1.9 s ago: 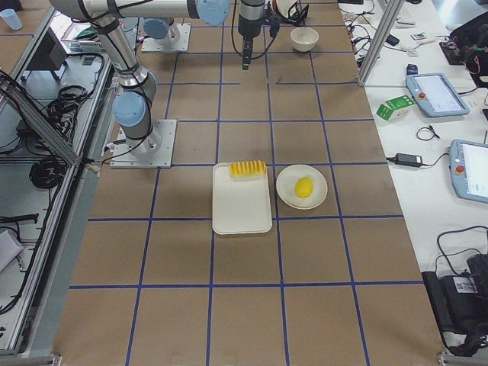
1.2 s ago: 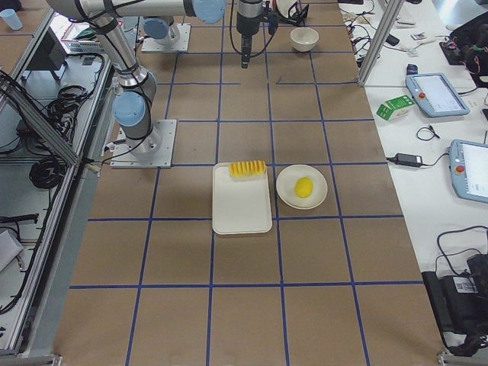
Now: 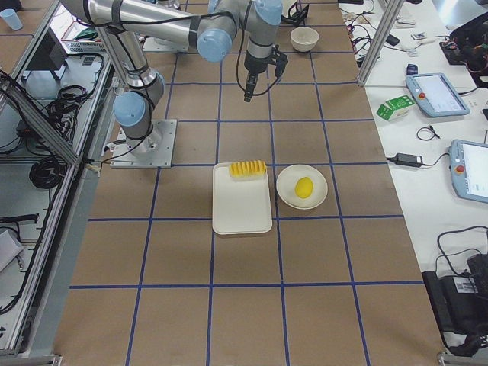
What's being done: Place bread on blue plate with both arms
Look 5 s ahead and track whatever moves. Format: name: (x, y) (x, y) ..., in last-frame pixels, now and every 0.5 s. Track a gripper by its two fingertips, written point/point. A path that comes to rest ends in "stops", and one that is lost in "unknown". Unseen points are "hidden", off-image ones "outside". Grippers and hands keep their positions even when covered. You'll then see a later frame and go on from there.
yellow ridged bread: (247, 169) (247, 169) (247, 169) (247, 169) (247, 169) (247, 169) (247, 169) (247, 169) (247, 169) (251, 158) (257, 143)
blue plate: (258, 2) (258, 2) (258, 2) (258, 2) (258, 1) (257, 1) (257, 1) (256, 1) hidden hidden (250, 14)
robot's left gripper: outside outside outside outside outside outside outside outside outside outside (250, 6)/(250, 6)
robot's right gripper: (251, 82)/(246, 99) (257, 108)/(255, 126) (262, 129)/(262, 147) (254, 143)/(255, 162) (252, 149)/(253, 168) (252, 154)/(253, 172) (252, 157)/(252, 175) (251, 159)/(251, 175) (251, 166)/(251, 170) (254, 160)/(254, 162) (264, 139)/(264, 140)

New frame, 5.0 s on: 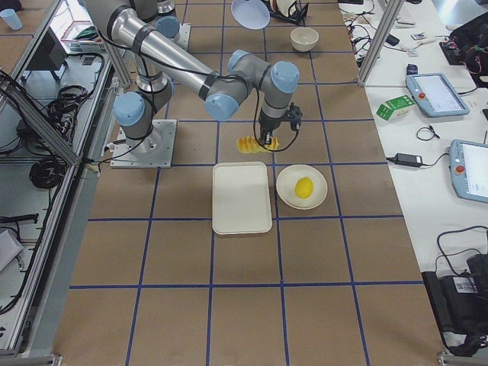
yellow ridged bread: (257, 144) (264, 116) (269, 93) (267, 80) (266, 69) (264, 72) (261, 76) stops
blue plate: (250, 12) (253, 49) (255, 75) (256, 78) stops
robot's left gripper: (249, 4)/(249, 4) (255, 43)/(255, 43) (252, 62)/(252, 62) (260, 52)/(262, 55) (264, 7)/(265, 15) outside outside outside stops
robot's right gripper: (263, 140)/(263, 142) (272, 110)/(272, 112) (275, 92)/(275, 94) (277, 77)/(277, 79) (270, 66)/(270, 68) (263, 69)/(263, 70) (263, 74)/(263, 75) (263, 73)/(264, 78) (269, 59)/(271, 73) (271, 58)/(271, 74) (260, 54)/(260, 70)

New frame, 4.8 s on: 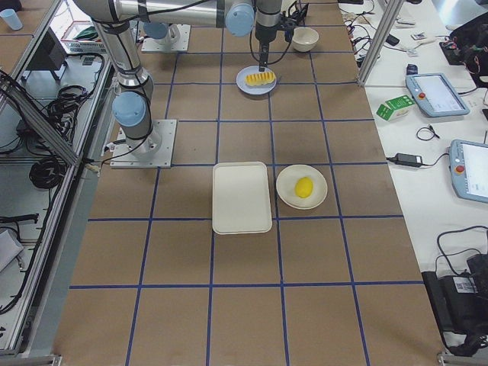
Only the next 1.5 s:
robot's right gripper: (263, 55)/(262, 71) (255, 48)/(254, 64) (250, 48)/(249, 64) (250, 48)/(249, 63)

